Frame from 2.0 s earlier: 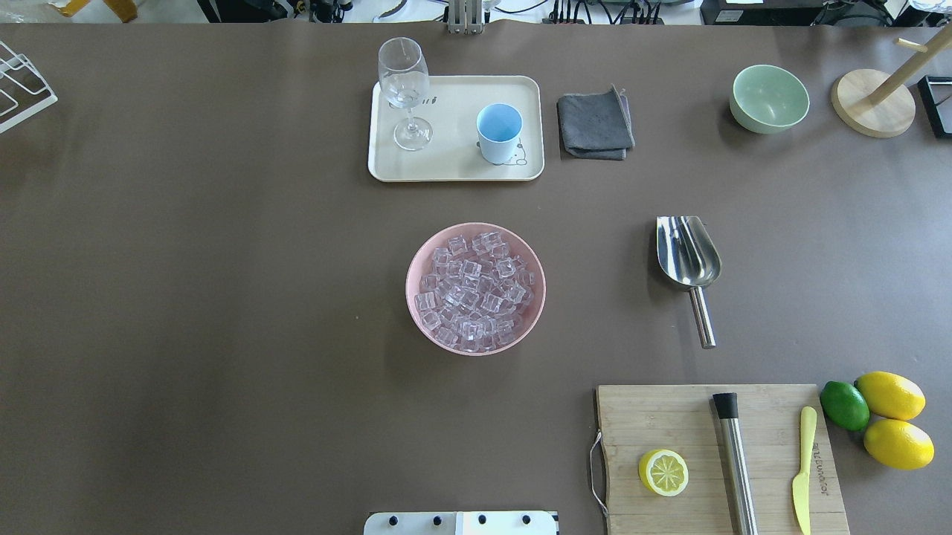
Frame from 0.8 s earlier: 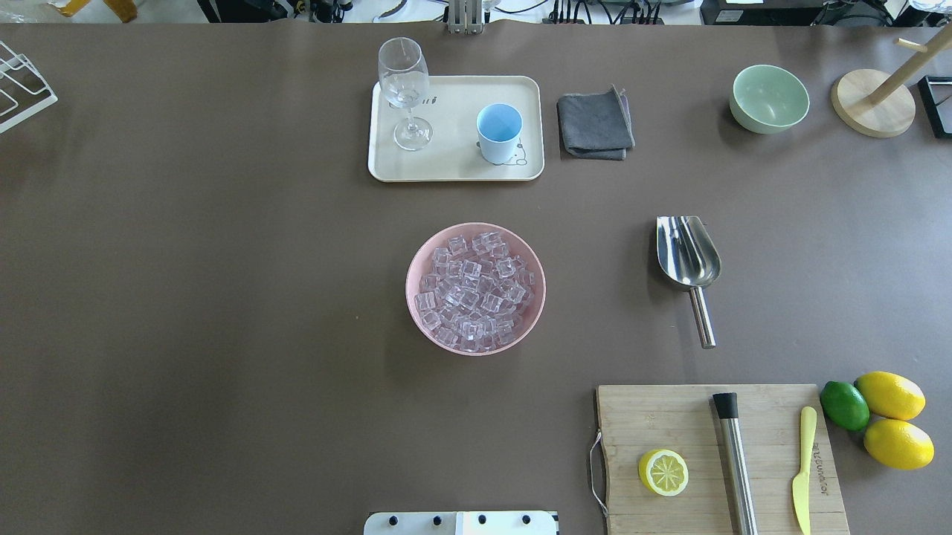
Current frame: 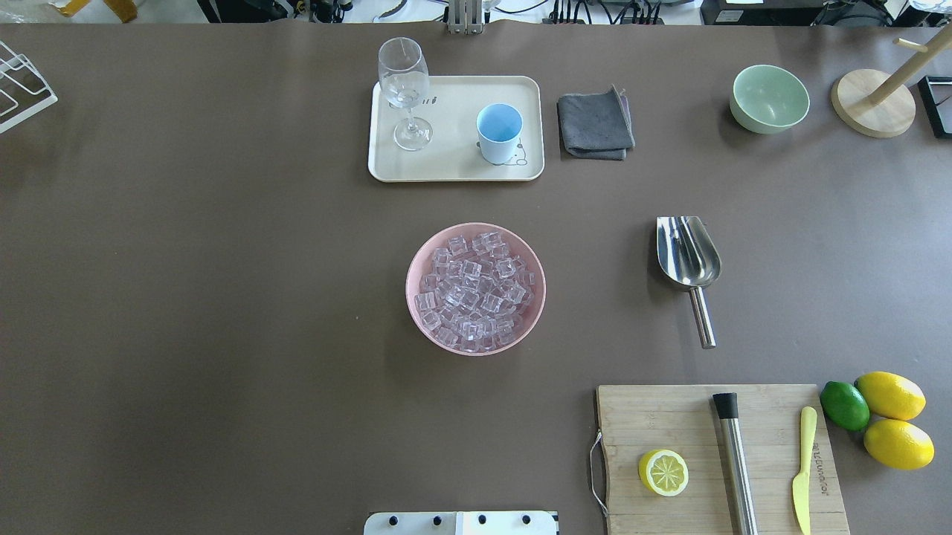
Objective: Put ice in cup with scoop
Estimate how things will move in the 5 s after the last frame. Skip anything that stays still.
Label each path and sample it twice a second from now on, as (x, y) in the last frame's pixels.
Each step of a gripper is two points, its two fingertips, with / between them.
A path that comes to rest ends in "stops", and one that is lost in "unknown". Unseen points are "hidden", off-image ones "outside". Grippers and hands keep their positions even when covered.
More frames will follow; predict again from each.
robot's left gripper: outside outside (8, 189)/(49, 209) (106, 211)/(130, 245) (144, 218)/(163, 256) (205, 229)/(214, 271) (249, 250)/(255, 297) (296, 249)/(298, 306) (326, 263)/(326, 320) (346, 266)/(344, 321) (357, 258)/(356, 313)
robot's right gripper: (939, 217)/outside (810, 234)/(870, 231) (747, 246)/(806, 240) (744, 245)/(804, 241) (707, 286)/(767, 282) (677, 324)/(734, 317) (677, 329)/(733, 321) (673, 327)/(728, 323) (670, 331)/(724, 330) stops

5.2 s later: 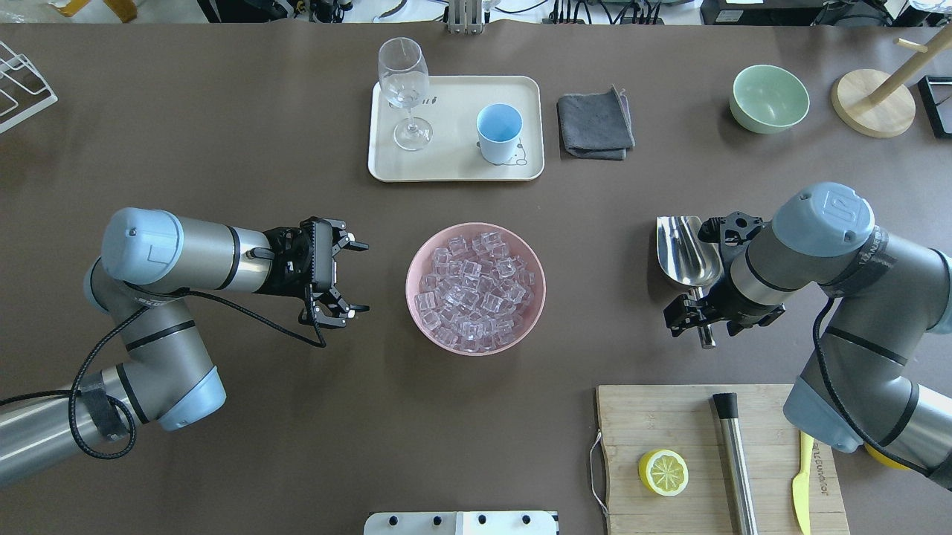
metal ice scoop: (690, 267) (690, 267) (690, 267) (689, 267) (698, 237) (712, 202) (726, 187) (688, 218) (636, 258) (602, 287) (567, 302)
robot's left gripper: (362, 253)/(361, 308) (375, 239)/(377, 292) (380, 243)/(380, 297) (383, 255)/(380, 309) (385, 264)/(380, 318) (386, 268)/(381, 322) (390, 266)/(384, 320) stops
robot's right gripper: (673, 332)/(725, 331) (672, 332)/(721, 332) (686, 335)/(698, 335) (685, 335)/(698, 336) (693, 325)/(706, 324) (742, 273)/(754, 267) (774, 260)/(784, 251) (749, 281)/(758, 271) (696, 328)/(706, 317) (670, 364)/(682, 355) (621, 376)/(636, 368)

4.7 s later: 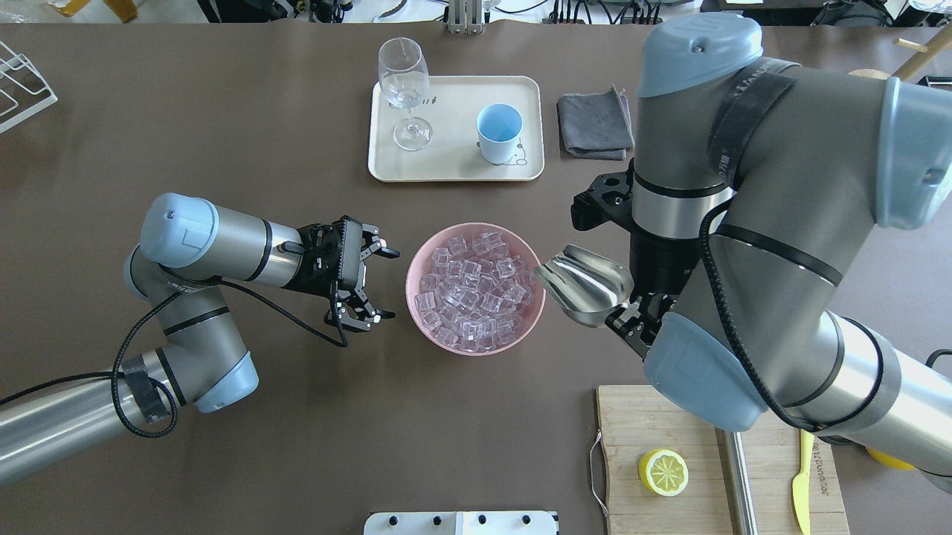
metal ice scoop: (595, 293) (551, 308) hidden hidden hidden hidden hidden hidden hidden hidden (480, 302)
clear ice cube: (442, 259) (442, 259) hidden hidden hidden hidden hidden hidden hidden (419, 250) (411, 254)
clear ice cube: (452, 270) (452, 270) hidden hidden hidden hidden hidden hidden hidden hidden (414, 264)
robot's right gripper: (654, 368)/(668, 359) (605, 384)/(621, 376) (583, 400)/(599, 392) (583, 383)/(597, 373) (582, 378)/(595, 367) (586, 372)/(598, 360) (575, 364)/(587, 352) (569, 361)/(580, 350) (560, 357)/(571, 345) (554, 351)/(564, 339) (565, 349)/(573, 337)

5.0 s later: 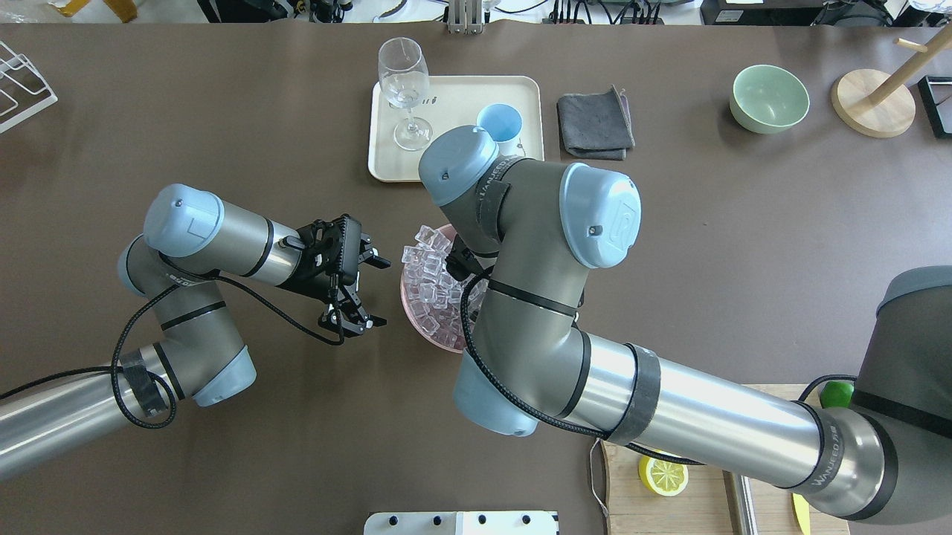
metal ice scoop: (479, 302) (485, 302) (491, 303) (492, 303) (492, 306) (499, 308) (499, 307) (512, 279) (538, 233) (568, 188) (587, 167)
clear ice cube: (412, 254) (401, 253) (381, 249) (379, 244) stops
clear ice cube: (415, 265) (408, 262) hidden hidden hidden hidden hidden hidden hidden hidden (361, 253)
robot's left gripper: (382, 271)/(377, 323) (379, 267)/(376, 318) (381, 267)/(378, 318) (382, 267)/(379, 319) (382, 268)/(379, 319) (382, 268)/(378, 320) (382, 268)/(379, 320) (379, 268)/(378, 320) (377, 266)/(375, 318) (370, 266)/(368, 318) (347, 253)/(347, 304)
robot's right gripper: (564, 349)/(572, 337) (562, 344)/(569, 332) (561, 341)/(567, 329) (558, 340)/(564, 328) (559, 342)/(565, 329) (573, 349)/(577, 336) (575, 352)/(579, 338) (577, 348)/(581, 334) (588, 312)/(597, 300) (602, 278)/(615, 271) (605, 248)/(620, 245)

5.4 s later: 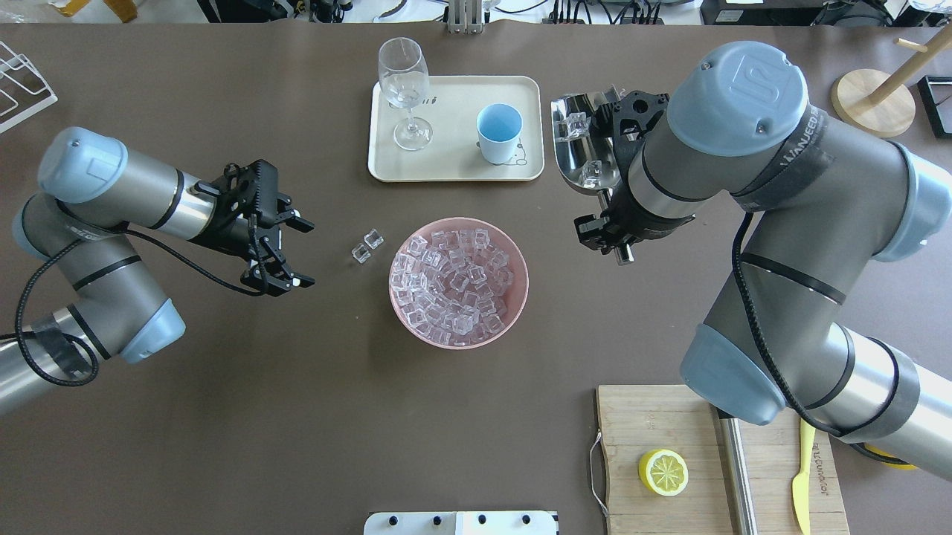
metal ice scoop: (589, 159) (566, 175) (534, 159) (517, 151) (510, 162) (509, 148) (508, 140) (508, 142) (514, 145) (542, 156) (579, 167)
robot's left gripper: (310, 236)/(309, 285) (224, 225)/(223, 273) (136, 214)/(134, 262) (15, 214)/(18, 259) outside outside outside outside outside outside outside
robot's right gripper: (603, 247)/(618, 244) (581, 260)/(596, 257) (541, 229)/(556, 228) (520, 213)/(534, 214) (512, 222)/(526, 224) (505, 206)/(520, 209) (497, 185)/(512, 189) (499, 191)/(514, 196) (500, 194)/(515, 198) (517, 205)/(532, 209) (592, 240)/(607, 241)

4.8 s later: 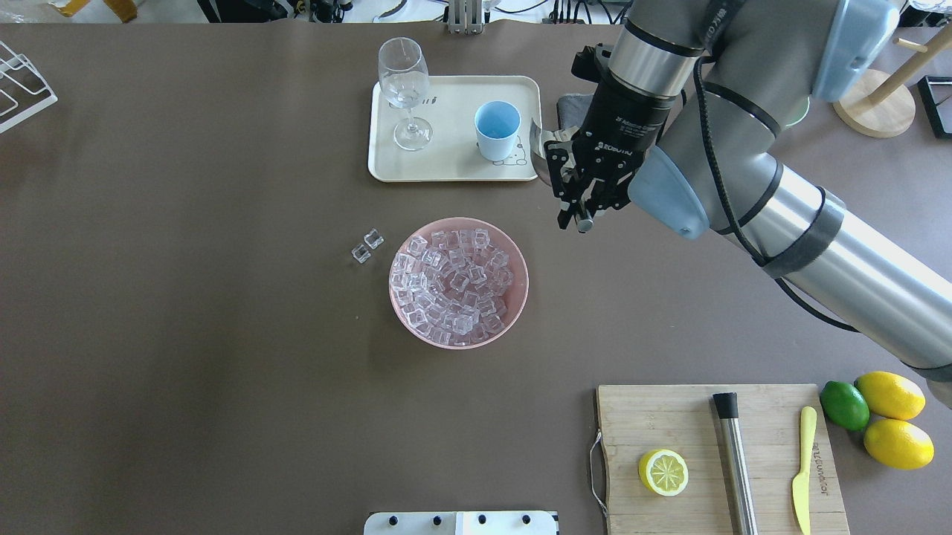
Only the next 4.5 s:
metal ice scoop: (559, 163) (613, 172) (666, 180) (685, 212) (699, 248) (704, 269) (697, 273) stops
robot's right gripper: (561, 227)/(575, 230) (641, 249)/(656, 248) (681, 260)/(696, 258) (715, 296)/(730, 295) (719, 333)/(732, 332) (705, 344)/(718, 343) (699, 346)/(712, 345) (696, 347)/(709, 346) (680, 346)/(726, 344) (676, 345)/(732, 342)

